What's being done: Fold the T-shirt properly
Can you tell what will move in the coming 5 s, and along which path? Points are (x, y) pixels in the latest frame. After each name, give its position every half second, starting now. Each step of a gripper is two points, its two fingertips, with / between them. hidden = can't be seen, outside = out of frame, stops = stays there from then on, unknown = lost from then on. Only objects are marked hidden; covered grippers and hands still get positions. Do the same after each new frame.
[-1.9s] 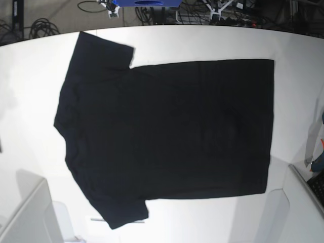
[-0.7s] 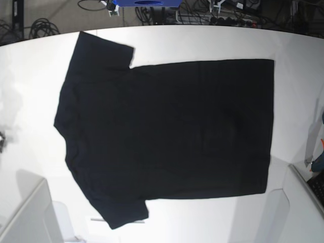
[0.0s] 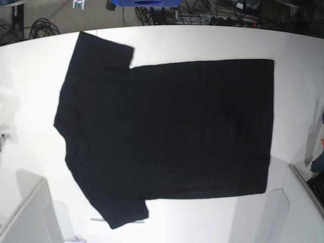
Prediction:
black T-shirt: (160, 130) (160, 130) (160, 130) (160, 130) (161, 124) (163, 117) (164, 111) (164, 112) (166, 131) (166, 135) (166, 136)
robot's left gripper: outside (274, 22)/(274, 22) (299, 34)/(284, 39) (297, 51)/(283, 56) (278, 60)/(266, 65) (261, 71)/(261, 71) (274, 55)/(274, 55) (273, 69)/(273, 69) (272, 96)/(271, 96) (272, 106)/(272, 107) (272, 114)/(272, 115)
robot's right gripper: outside (66, 50)/(65, 50) (70, 68)/(55, 60) (83, 65)/(73, 61) (78, 61)/(78, 60) (78, 60)/(78, 60) (75, 43)/(74, 43) (76, 68)/(75, 68) (75, 111)/(75, 111) (77, 130)/(77, 130) (75, 130)/(75, 130)

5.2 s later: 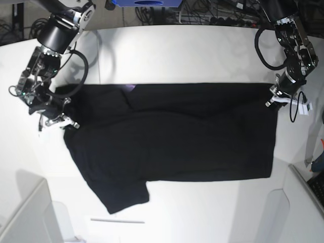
black T-shirt: (166, 136) (166, 136) (166, 136) (166, 132) (168, 112) (169, 92) stops
robot's left gripper: (272, 110)/(272, 111) (305, 85)/(292, 98) (282, 91)/(268, 102) (269, 98)/(268, 98) (279, 66)/(278, 67) (280, 56)/(279, 56) (307, 53)/(290, 62) outside outside/(317, 88) (315, 100)/(300, 107) (301, 129)/(285, 136)
robot's right gripper: (76, 131)/(74, 130) (73, 109)/(62, 103) (75, 89)/(68, 80) (64, 98)/(61, 93) (65, 60)/(64, 59) (65, 46)/(65, 46) (52, 58)/(46, 50) (76, 146)/(64, 142) (99, 165)/(85, 160) (99, 160)/(91, 158) (96, 158)/(95, 158)

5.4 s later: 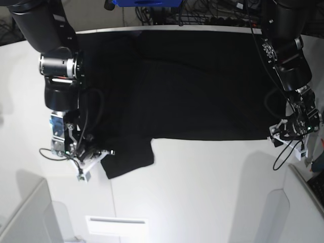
black T-shirt: (170, 91) (171, 89) (172, 88) (171, 72) (173, 67) (175, 63) stops
robot's left gripper: (289, 135)/(273, 141) (277, 138)/(277, 139) (278, 140)/(278, 140) (293, 111)/(292, 111) (296, 88)/(296, 88) (295, 76)/(294, 76) (302, 74)/(286, 74) (280, 75)/(280, 75) (290, 75)/(290, 75) (313, 62)/(291, 64) (284, 68)/(279, 69)
robot's right gripper: (99, 158)/(99, 158) (100, 157)/(99, 157) (92, 162)/(91, 162) (74, 133)/(74, 133) (60, 89)/(60, 89) (67, 65)/(67, 65) (69, 64)/(60, 60) (74, 88)/(73, 88) (69, 95)/(69, 95) (63, 97)/(63, 97) (64, 93)/(64, 93)

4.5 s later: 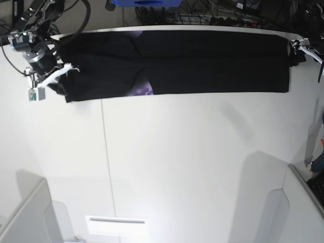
black T-shirt: (175, 63) (175, 63) (197, 67) (179, 66) (173, 66) (171, 66) (171, 66) (171, 66) stops
robot's left gripper: (313, 62)/(291, 64) (284, 68)/(279, 69) (304, 87)/(302, 87) (240, 74)/(239, 74) (208, 79)/(206, 79) (206, 80)/(204, 79) (206, 77)/(204, 77) (205, 78)/(204, 78) (195, 80)/(177, 74) (235, 83)/(235, 83) (277, 67)/(277, 67)
robot's right gripper: (63, 97)/(63, 97) (64, 93)/(64, 93) (65, 91)/(65, 91) (66, 91)/(66, 91) (66, 90)/(66, 90) (66, 90)/(66, 90) (66, 90)/(66, 90) (66, 90)/(66, 90) (66, 90)/(66, 90) (77, 88)/(68, 87) (92, 81)/(77, 79)

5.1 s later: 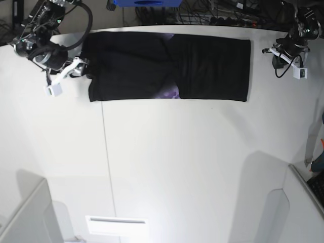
black T-shirt: (168, 66) (168, 66) (168, 65) (168, 65) (168, 65) (166, 67) (158, 74) (164, 79) (170, 79) (150, 85) (147, 87)
robot's left gripper: (276, 67)/(275, 67) (276, 66)/(276, 66) (288, 63)/(288, 63) (284, 60)/(284, 60) (273, 64)/(273, 64) (261, 67)/(261, 67) (225, 79)/(225, 79) (217, 80)/(217, 80) (216, 79)/(216, 79) (186, 88)/(186, 88) (180, 91)/(180, 91)
robot's right gripper: (95, 81)/(80, 79) (110, 71)/(110, 71) (95, 85)/(95, 85) (100, 79)/(83, 80) (116, 73)/(101, 75) (106, 69)/(102, 69) (92, 89)/(91, 89) (138, 87)/(137, 87) (161, 85)/(160, 85) (136, 103)/(134, 103) (142, 106)/(141, 106)

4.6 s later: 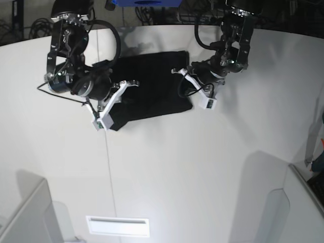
black T-shirt: (145, 87) (147, 87) (149, 87) (150, 87) (150, 87) stops
grey garment: hidden hidden (5, 152) (6, 148) (8, 144) stops
robot's left gripper: (181, 89)/(181, 89) (181, 89)/(180, 89) (212, 79)/(212, 79) (243, 69)/(242, 69) (264, 68)/(264, 68) (276, 69)/(276, 69) (285, 66)/(285, 66) (290, 59)/(290, 59) (290, 59)/(290, 59) (264, 71)/(264, 71) (211, 84)/(195, 82)
robot's right gripper: (134, 103)/(132, 104) (142, 105)/(141, 105) (155, 100)/(154, 100) (154, 98)/(153, 98) (167, 95)/(153, 96) (198, 79)/(186, 84) (167, 110)/(167, 110) (150, 103)/(150, 103) (199, 95)/(199, 95) (137, 109)/(136, 109) (118, 94)/(118, 94)

